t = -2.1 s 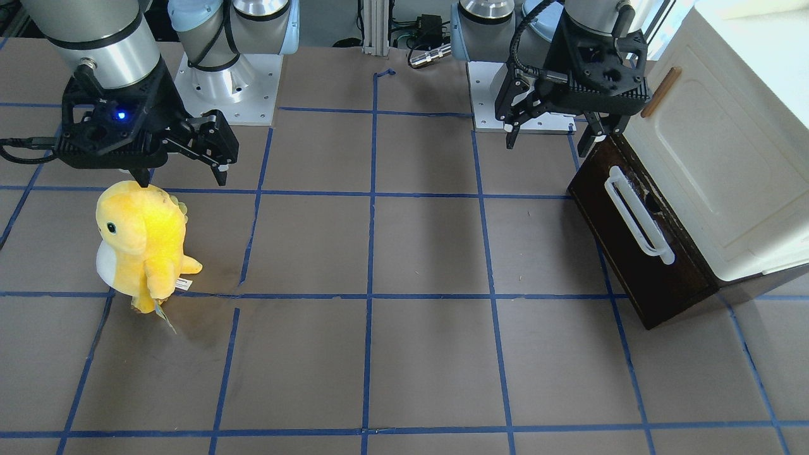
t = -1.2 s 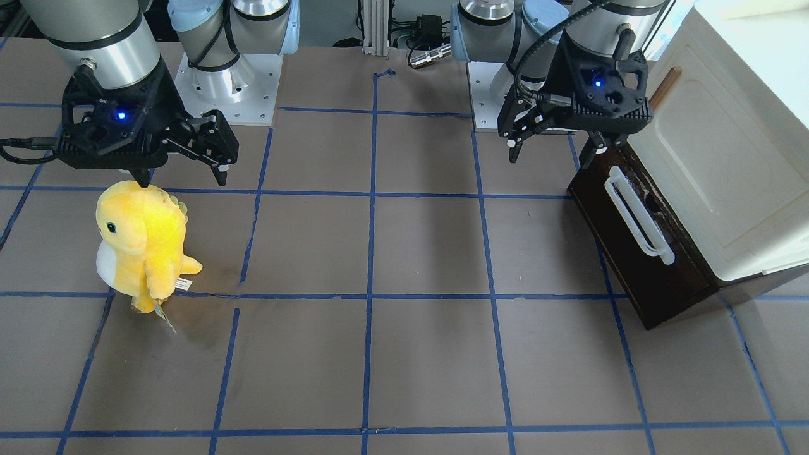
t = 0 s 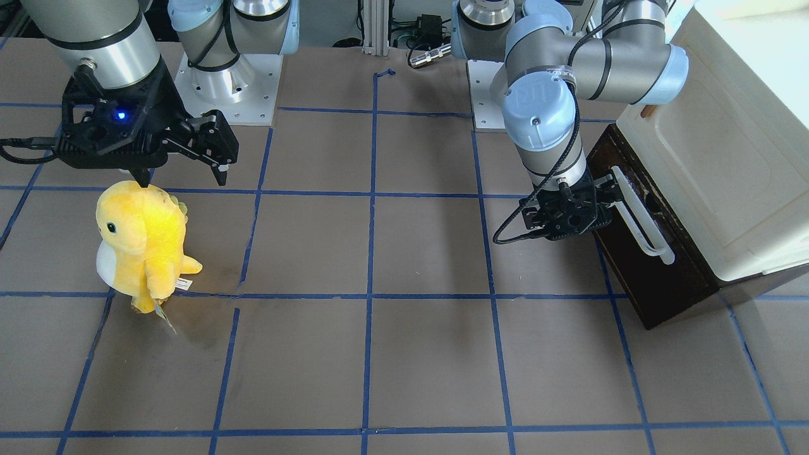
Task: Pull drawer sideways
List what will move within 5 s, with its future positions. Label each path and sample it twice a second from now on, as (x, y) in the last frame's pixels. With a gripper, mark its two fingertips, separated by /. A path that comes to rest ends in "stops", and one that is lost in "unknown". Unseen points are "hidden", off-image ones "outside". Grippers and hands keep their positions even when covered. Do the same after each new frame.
robot's left gripper: (607, 212)/(556, 228) (641, 205)/(593, 223) (652, 215)/(607, 230) (653, 220)/(614, 232) (660, 220)/(623, 231) (658, 223)/(623, 233) (654, 224)/(630, 231) stops

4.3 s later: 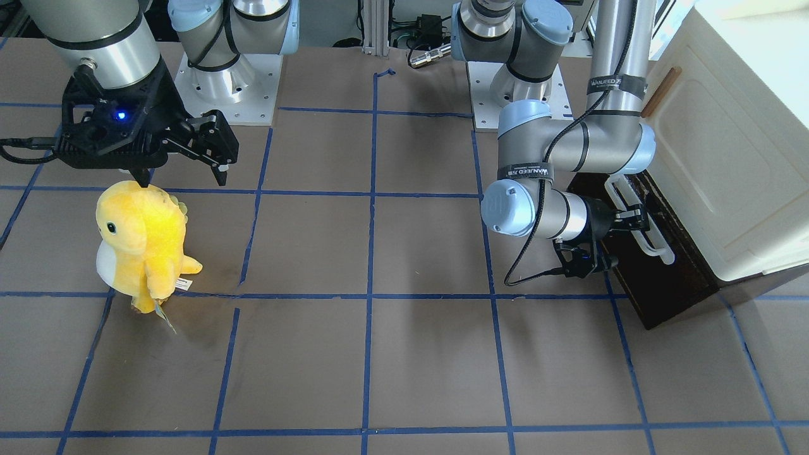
dark brown drawer with white handle: (671, 220) (671, 220) (671, 220) (671, 220) (671, 220) (669, 220) (660, 222) (651, 223) (647, 224) (644, 224) (640, 225)
robot's left gripper: (651, 225)/(632, 230) (649, 223)/(632, 228) (649, 223)/(632, 227) (648, 222)/(632, 226) (646, 222)/(634, 225) (645, 223)/(634, 226) (636, 226)/(625, 229) (618, 229)/(607, 231) (610, 230)/(600, 232) stops

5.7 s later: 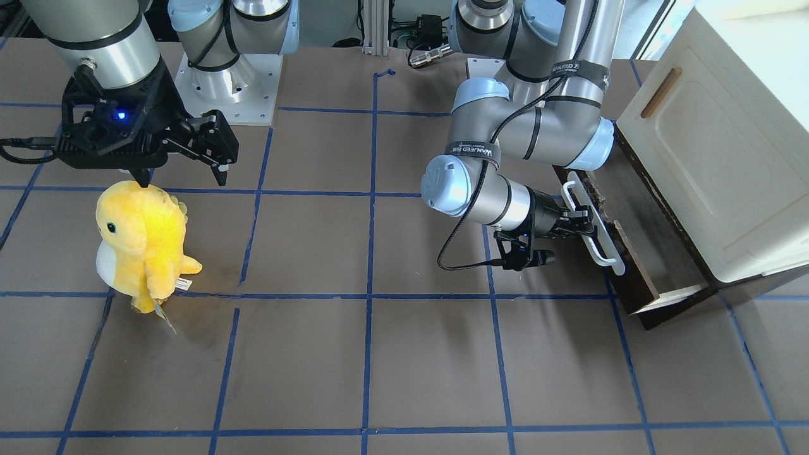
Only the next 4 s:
robot's left gripper: (597, 232)/(587, 234) (598, 232)/(585, 234) (601, 228)/(566, 235) (568, 224)/(523, 232) (547, 180)/(490, 183) (564, 144)/(503, 141) (584, 149)/(522, 147) (585, 155)/(523, 153) (587, 155)/(524, 153)

